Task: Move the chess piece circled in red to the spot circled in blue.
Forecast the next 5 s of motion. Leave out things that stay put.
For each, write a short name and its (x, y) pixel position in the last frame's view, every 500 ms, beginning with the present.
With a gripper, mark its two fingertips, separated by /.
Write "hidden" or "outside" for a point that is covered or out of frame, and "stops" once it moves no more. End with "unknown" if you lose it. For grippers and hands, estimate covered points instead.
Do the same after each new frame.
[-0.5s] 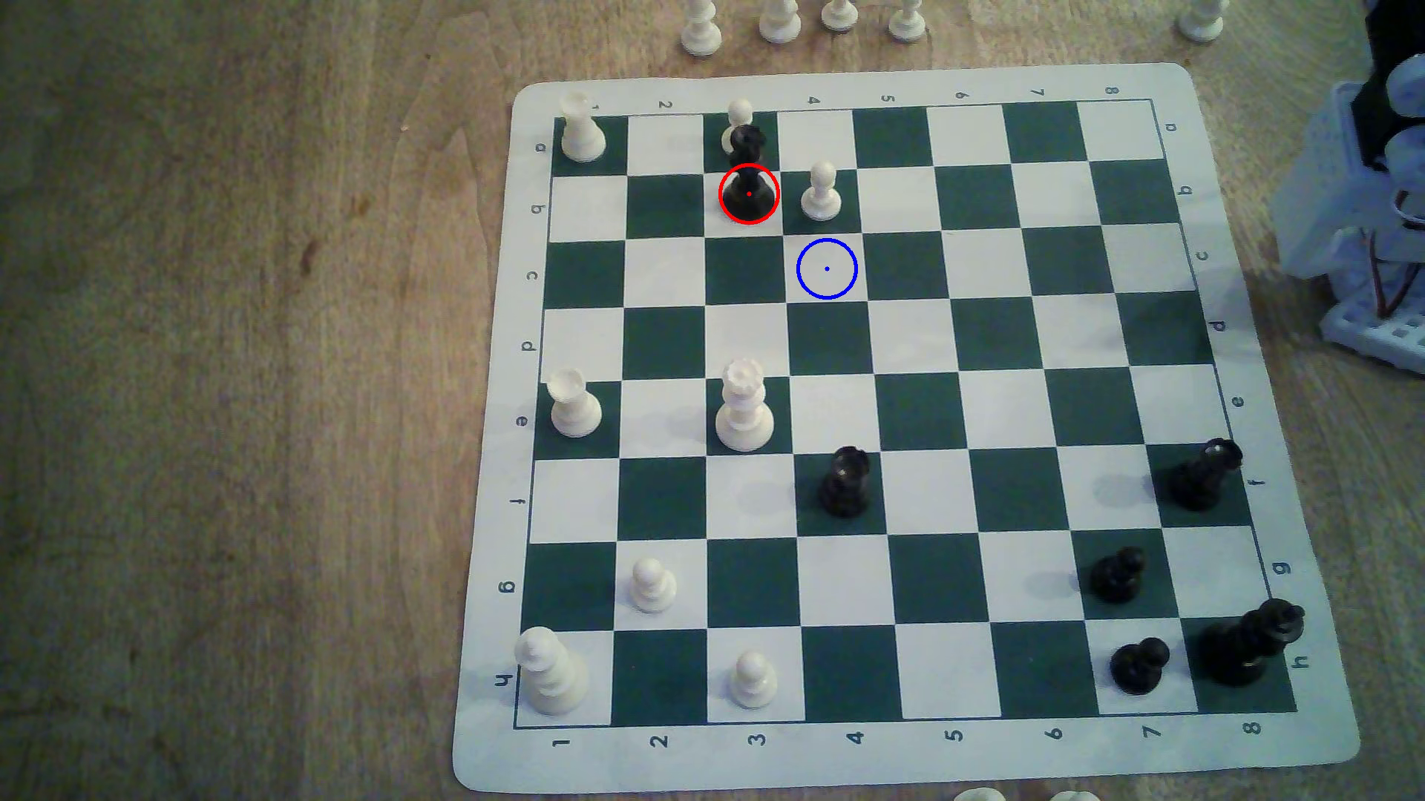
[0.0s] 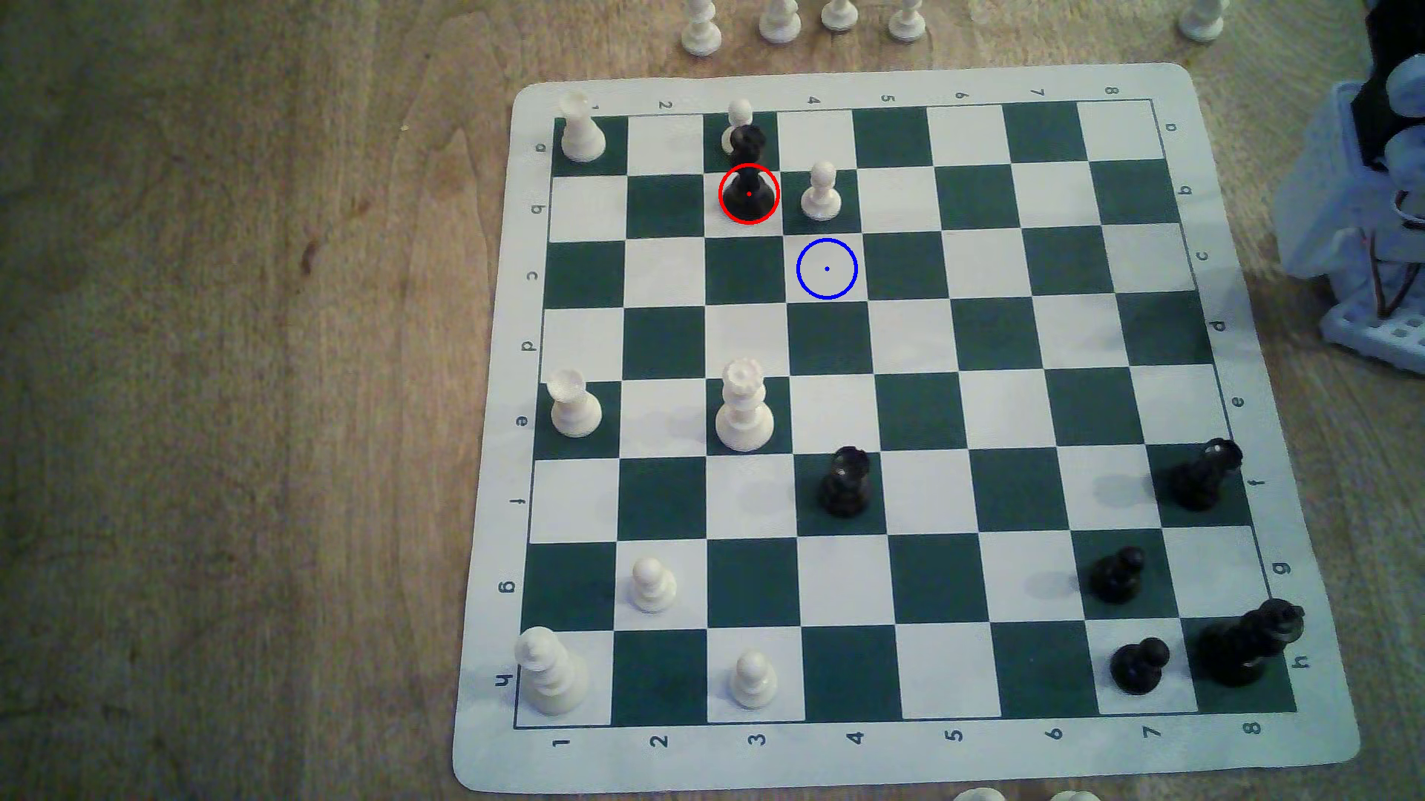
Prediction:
black chess queen: (748, 174) (748, 174) (748, 174) (748, 174) (748, 174) (748, 174) (748, 174) (748, 174) (748, 174) (748, 174) (793, 171)
gripper: outside outside outside outside/(922, 21) (846, 8)/(844, 61) (774, 92)/(769, 156) (754, 108)/(745, 165) (765, 135)/(759, 187) (756, 151)/(752, 197) (757, 153)/(756, 169) (794, 142)/(793, 160)

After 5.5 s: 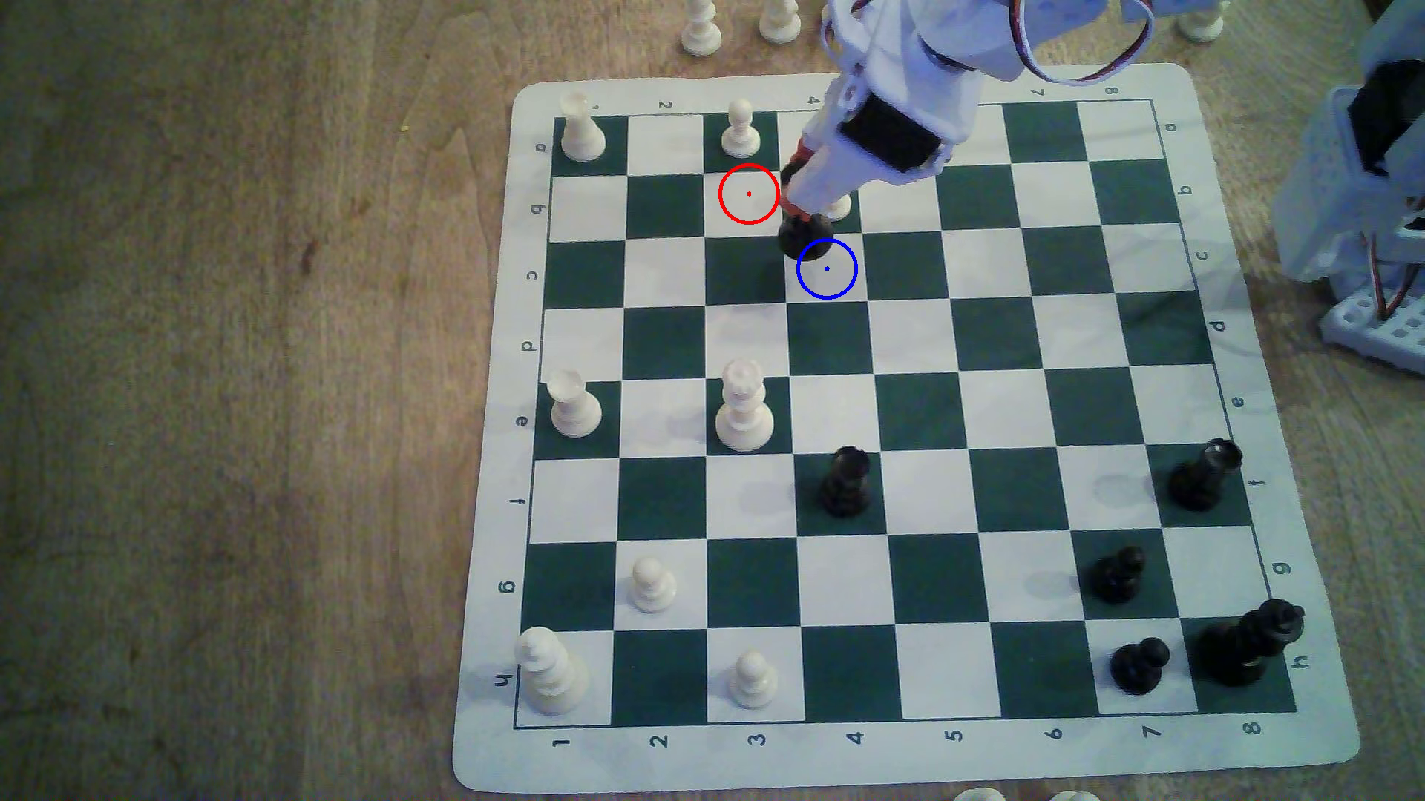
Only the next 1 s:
black chess queen: (804, 214) (821, 232) (823, 242)
gripper: (803, 180)/(804, 198) (826, 202)/(827, 220) (819, 213)/(820, 231)

